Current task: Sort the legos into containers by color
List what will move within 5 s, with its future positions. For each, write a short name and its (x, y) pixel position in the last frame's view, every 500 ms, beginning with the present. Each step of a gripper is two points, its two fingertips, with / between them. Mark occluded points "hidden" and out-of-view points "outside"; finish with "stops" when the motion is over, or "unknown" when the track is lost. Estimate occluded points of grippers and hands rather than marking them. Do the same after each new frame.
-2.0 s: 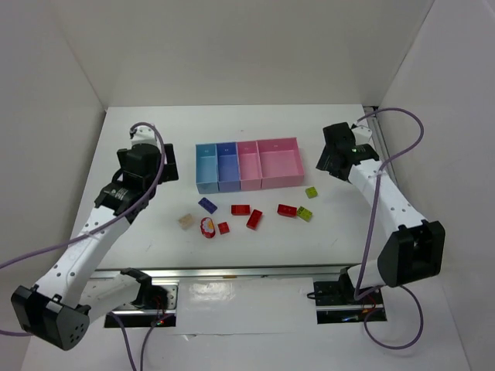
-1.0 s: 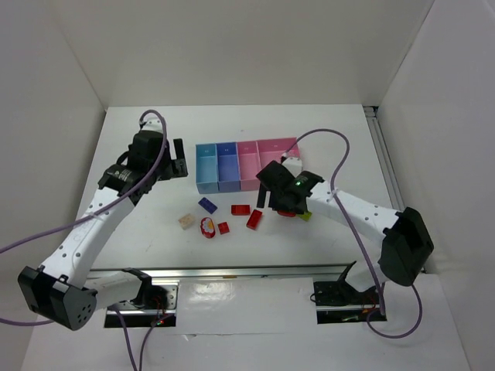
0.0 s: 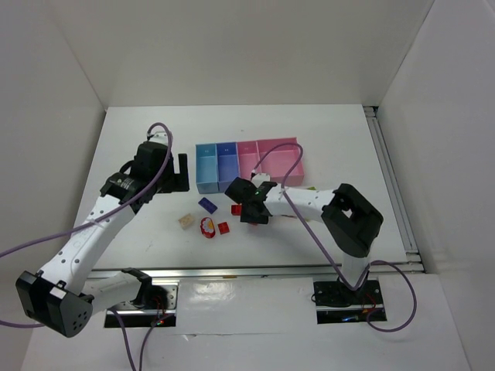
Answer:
long red brick: (254, 217) hidden (286, 161) hidden hidden hidden (283, 155) stops
red oval brick with flower print: (207, 227) (207, 227) (207, 227) (207, 227) (207, 227) (207, 223) (259, 158) (280, 169) hidden hidden hidden
robot's left gripper: (159, 181)/(186, 180) (162, 186)/(189, 185) (181, 213)/(205, 213) (194, 230)/(217, 231) (196, 230)/(216, 228) (201, 223)/(214, 222) (255, 155)/(267, 155) (267, 154)/(287, 154) (243, 151)/(264, 152) (215, 174)/(237, 176) (214, 174)/(236, 177)
robot's right gripper: (248, 219)/(259, 220) (275, 168)/(285, 170) (274, 147)/(294, 153) (269, 185)/(292, 187) (274, 191)/(297, 194) (277, 190)/(300, 194) (300, 185)/(323, 194) (304, 198)/(327, 207) (282, 210)/(305, 214) (272, 211)/(295, 215) (273, 214)/(297, 218)

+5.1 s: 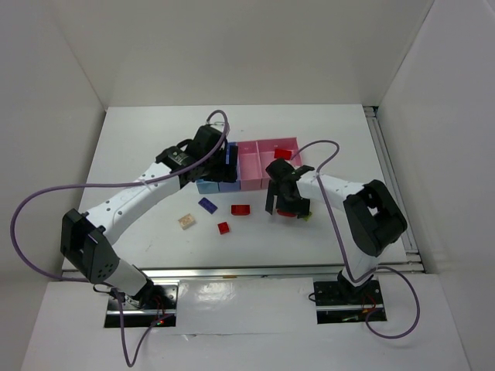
long red brick: (287, 210) (284, 209) (285, 199) hidden (280, 165) stops
small square red brick: (224, 228) (224, 228) (224, 228) hidden (227, 228) hidden (265, 160) stops
robot's left gripper: (214, 174)/(235, 176) (205, 208)/(227, 210) (213, 231)/(237, 233) (217, 232)/(238, 231) (223, 226)/(231, 226) (270, 159)/(278, 159) (264, 158)/(283, 158) (198, 173)/(215, 170) (177, 223)/(197, 218) (176, 224)/(195, 218) (172, 217)/(197, 213)
robot's right gripper: (273, 213)/(297, 216) (274, 208)/(292, 211) (276, 175)/(294, 178) (274, 156)/(294, 160) (280, 147)/(302, 152) (317, 169)/(341, 178) (303, 190)/(327, 196) (240, 219)/(260, 206) (240, 215)/(256, 200) (238, 209)/(246, 202) (244, 196)/(252, 191)

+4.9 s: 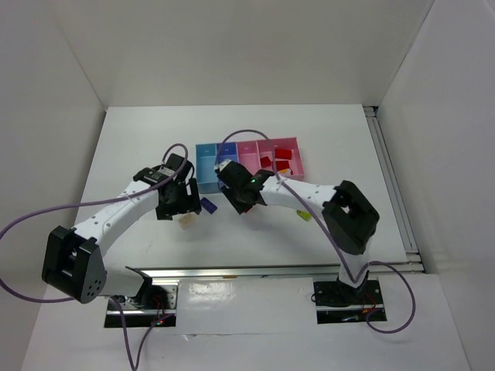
long red brick: (244, 207) (253, 193) (262, 180) (267, 172) stops
tan brick: (186, 221) (187, 221) (187, 220) (192, 220) (201, 216) (205, 171) stops
lime green brick: (305, 213) (305, 213) (305, 213) (305, 213) (305, 213) (305, 213) (305, 213) (305, 213) (298, 202) (275, 172) (250, 155)
robot's left gripper: (172, 218)/(196, 213) (171, 216)/(197, 216) (175, 216)/(199, 218) (186, 220)/(201, 221) (194, 215)/(210, 217) (201, 164)/(216, 163) (192, 165)/(212, 164) (194, 152)/(215, 150) (191, 150)/(213, 149) (178, 164)/(200, 162) (180, 208)/(201, 204)
robot's right gripper: (240, 206)/(247, 201) (279, 155)/(288, 155) (275, 147)/(297, 148) (287, 149)/(311, 152) (296, 155)/(320, 158) (314, 175)/(338, 182) (302, 208)/(326, 214) (295, 214)/(315, 217) (297, 212)/(312, 213) (261, 160)/(277, 160) (238, 152)/(259, 151)

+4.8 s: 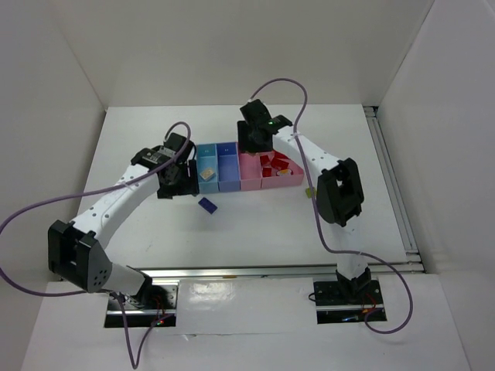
lime green brick: (251, 150) (246, 166) stops
dark blue brick: (207, 205) (207, 205) (209, 206) (211, 207) (218, 205) (227, 173) (229, 169) stops
robot's left gripper: (173, 197)/(194, 194) (196, 209)/(214, 201) (204, 212)/(219, 203) (208, 208)/(216, 203) (213, 208)/(221, 207) (222, 169)/(231, 168) (215, 166)/(232, 164) (218, 154)/(236, 152) (217, 154)/(235, 152) (215, 155)/(234, 153) (184, 168)/(202, 164)
robot's right gripper: (242, 151)/(258, 150) (254, 154)/(277, 154) (294, 149)/(318, 154) (295, 153)/(319, 158) (300, 157)/(324, 162) (309, 171)/(332, 177) (307, 182)/(330, 187) (304, 192)/(323, 196) (306, 192)/(321, 195) (309, 191)/(318, 193) (258, 151)/(268, 151)

